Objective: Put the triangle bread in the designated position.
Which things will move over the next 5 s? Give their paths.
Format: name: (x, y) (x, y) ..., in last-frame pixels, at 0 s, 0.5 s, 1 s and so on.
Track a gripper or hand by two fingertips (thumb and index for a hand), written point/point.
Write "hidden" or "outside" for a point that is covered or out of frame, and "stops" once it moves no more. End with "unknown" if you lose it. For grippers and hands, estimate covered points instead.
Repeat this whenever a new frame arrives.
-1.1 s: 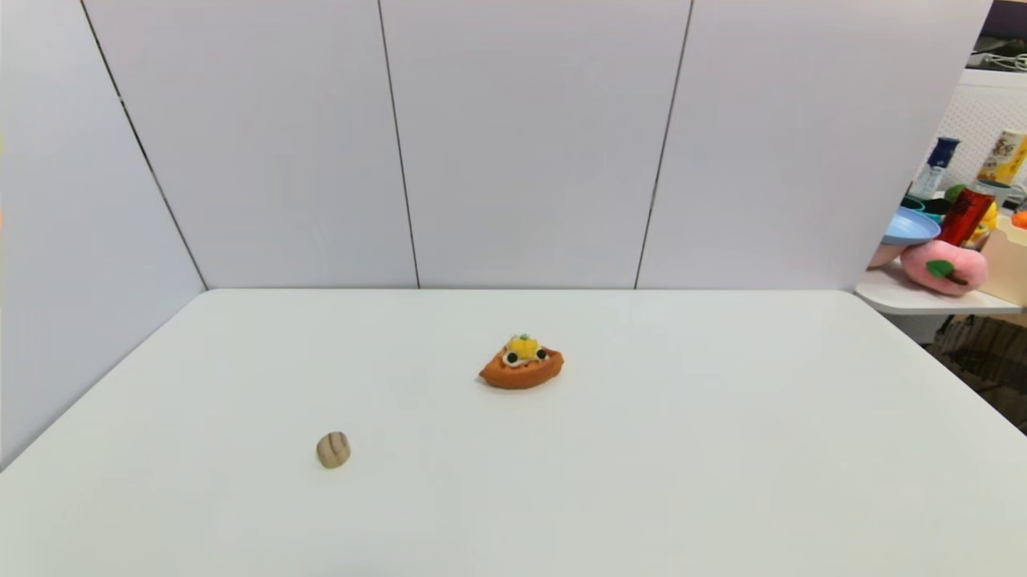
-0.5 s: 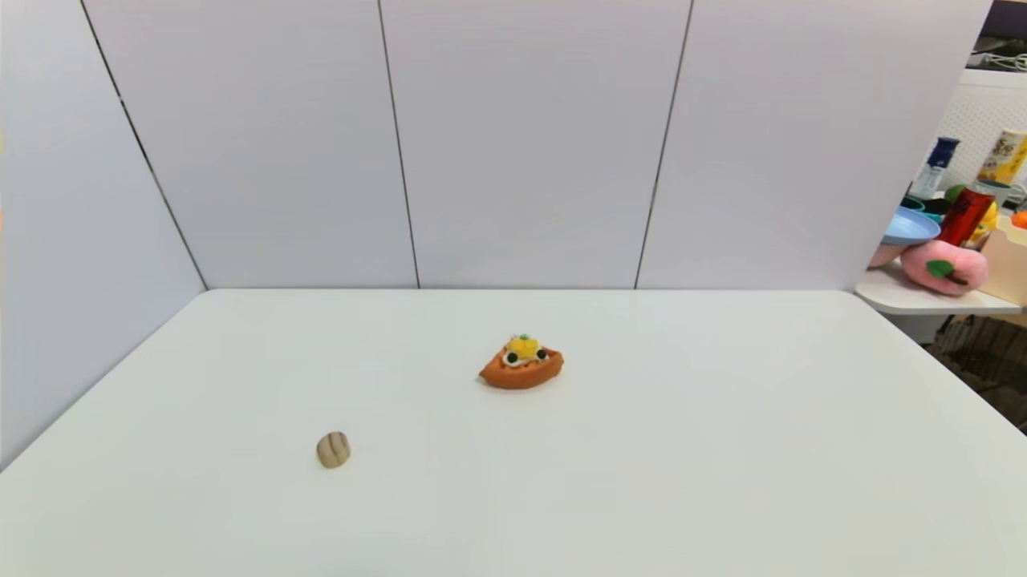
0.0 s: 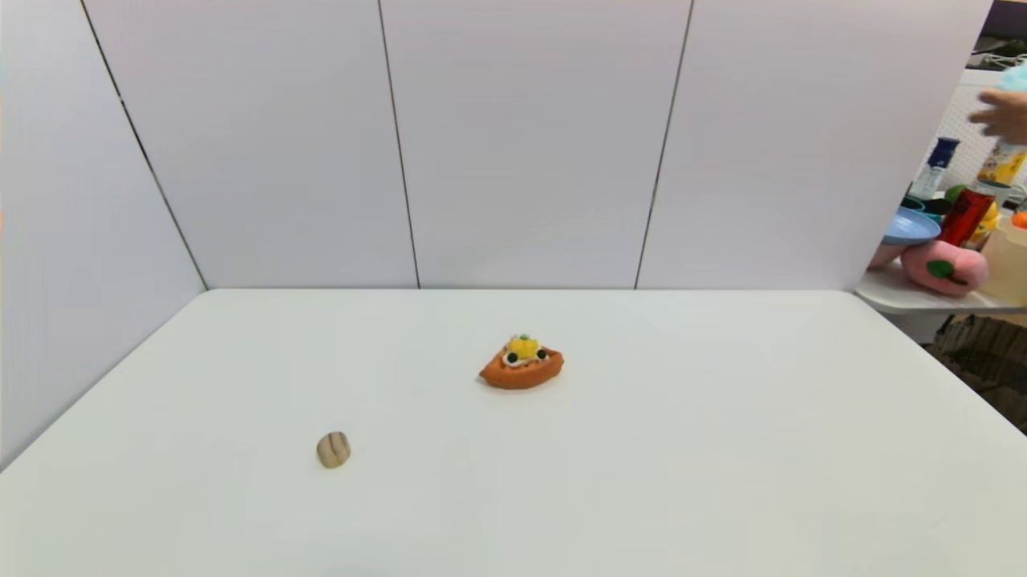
triangle bread plush toy: (522, 364) (522, 364) (522, 364) (522, 364) (522, 364) (522, 364) (523, 367) (527, 359) (479, 308) (397, 288) (333, 332)
yellow spatula: hidden hidden hidden hidden (998, 177) (1011, 115) hidden hidden hidden hidden hidden
human hand: (980, 96)/(969, 117) outside (964, 225)/(947, 226) (958, 227)/(943, 222) (972, 179)/(957, 177) (998, 120)/(982, 130) outside outside outside outside outside
robot's left gripper: outside (72, 302)/(179, 365) (430, 268)/(476, 338) (494, 328)/(533, 387) (499, 334)/(540, 386) (507, 338)/(548, 388) (516, 354)/(541, 385) (519, 362)/(538, 386) (493, 294)/(515, 314) (355, 251)/(381, 265) (247, 315)/(282, 325)

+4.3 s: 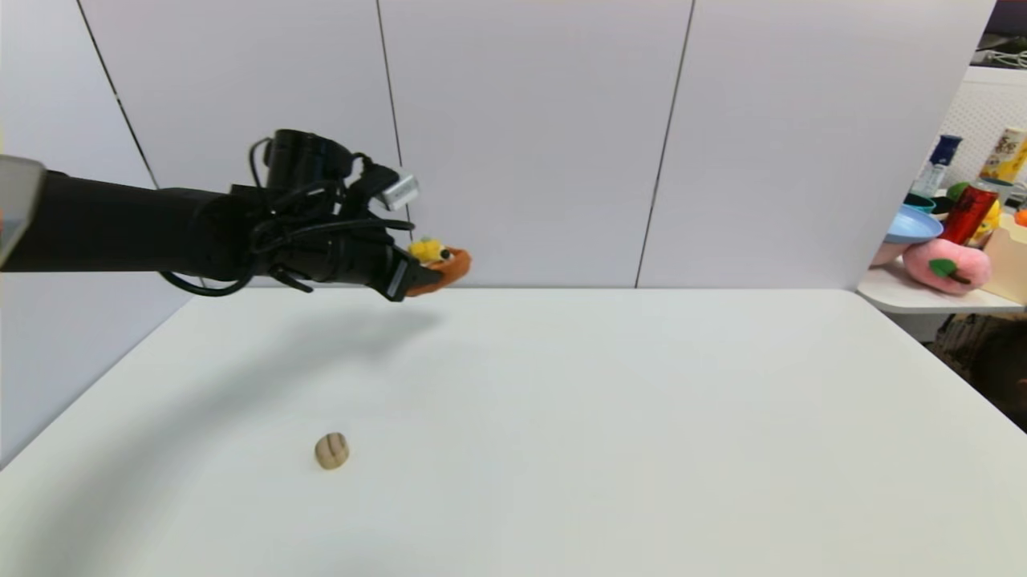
triangle bread plush toy: (427, 268) (363, 312) (298, 356) (247, 395) (245, 417) (244, 437) (244, 454) stops
robot's left gripper: (421, 259)/(445, 276) (286, 276)/(317, 288) (228, 353)/(265, 361) (232, 387)/(270, 395) (231, 406)/(268, 416) (221, 427)/(270, 441) (213, 421)/(280, 441) (167, 390)/(250, 417) outside/(102, 493) outside/(45, 574) outside

